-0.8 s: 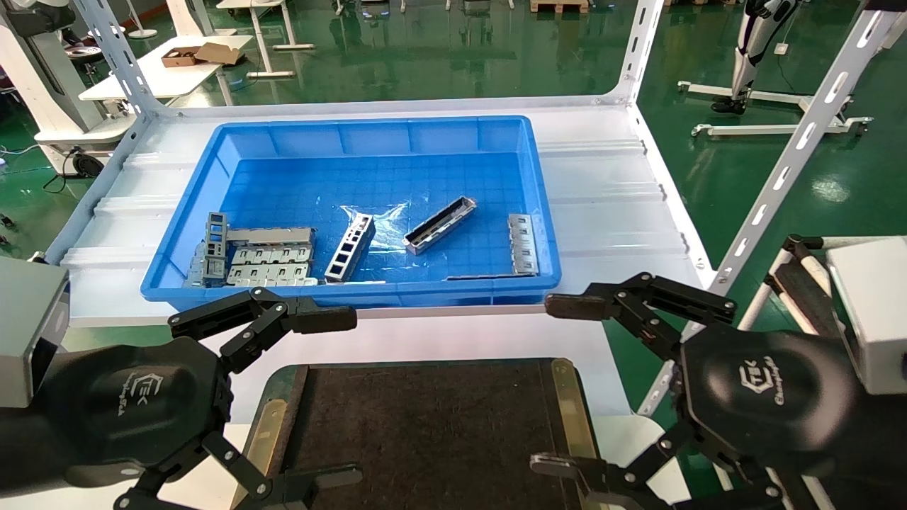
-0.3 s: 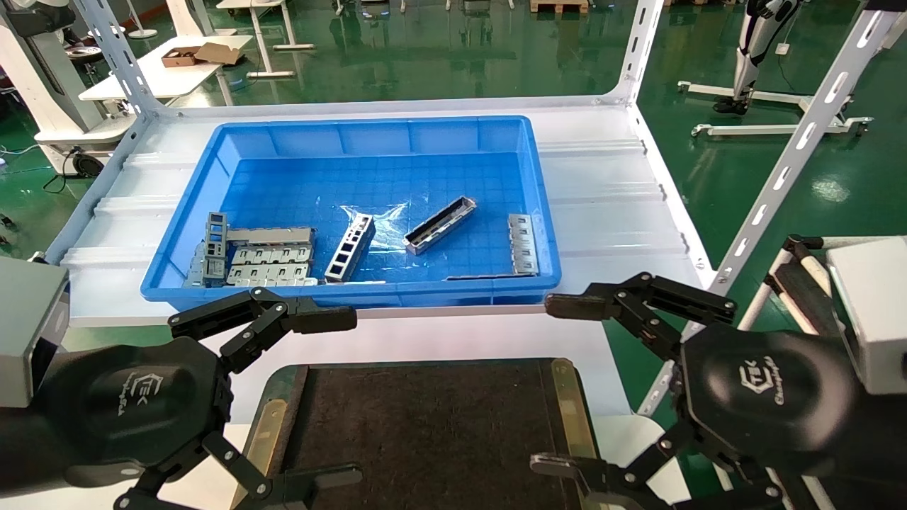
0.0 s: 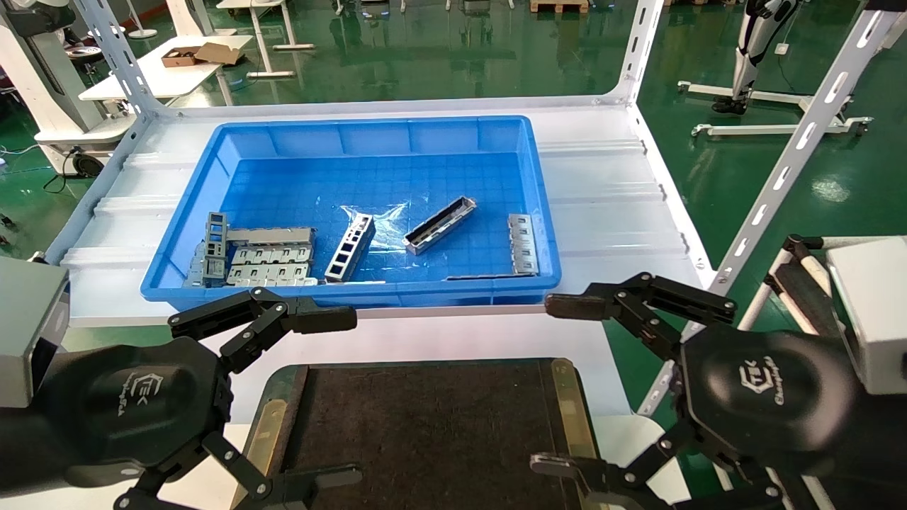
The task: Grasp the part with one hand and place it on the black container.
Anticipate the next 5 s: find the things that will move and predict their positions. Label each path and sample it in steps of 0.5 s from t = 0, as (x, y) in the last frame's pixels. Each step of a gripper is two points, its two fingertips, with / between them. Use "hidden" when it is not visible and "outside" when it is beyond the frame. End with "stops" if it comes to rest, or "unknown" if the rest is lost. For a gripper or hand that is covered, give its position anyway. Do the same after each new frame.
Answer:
grey metal bracket: (439, 225) (439, 225) (439, 225) (439, 225) (439, 225) (439, 225) (439, 224) (437, 222) (434, 179) (482, 169) (494, 248)
robot's left gripper: (303, 456)/(311, 325) (328, 429)/(327, 314) (382, 322)/(361, 250) (435, 239)/(404, 192) (459, 215)/(423, 181) (457, 223)/(420, 192) (445, 231)/(414, 206) (436, 226)/(417, 212) (432, 183)/(422, 177) (482, 157)/(473, 147) (463, 241)/(457, 226)
robot's right gripper: (552, 441)/(559, 320) (552, 441)/(559, 320) (552, 441)/(559, 320) (552, 441)/(559, 320) (552, 441)/(559, 320) (551, 440)/(558, 320) (544, 428)/(551, 327) (533, 400)/(538, 347) (531, 379)/(532, 365) stops

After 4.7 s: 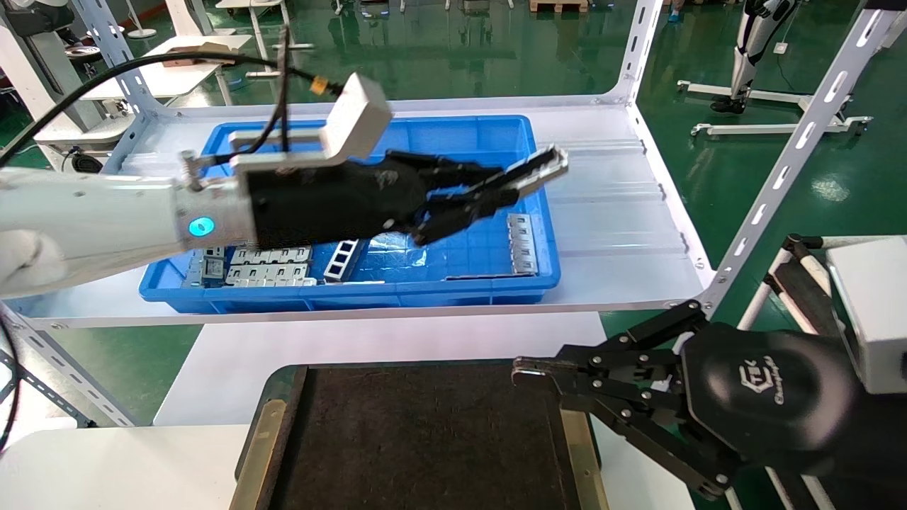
grey metal bracket: (514, 181) (480, 292) (445, 402) (442, 420) (441, 417) (437, 414) (433, 412) (433, 414) (437, 417) stops
robot's left gripper: (485, 183)/(477, 170) (444, 283)/(438, 268) (423, 399)/(416, 387) (426, 424)/(417, 419) (438, 415)/(428, 414) (433, 411)/(423, 412) (429, 411)/(419, 413) (429, 419)/(419, 421) (437, 417)/(422, 419) (449, 419)/(421, 411) (430, 433)/(397, 408)
robot's right gripper: (531, 375)/(531, 369) (531, 375)/(531, 369) (531, 375)/(531, 369) (531, 375)/(531, 369) (531, 375)/(531, 369) (531, 375)/(531, 369) (531, 375)/(531, 369) (531, 375)/(531, 369) (531, 382)/(533, 362) (535, 406)/(540, 342) (546, 432)/(553, 325)

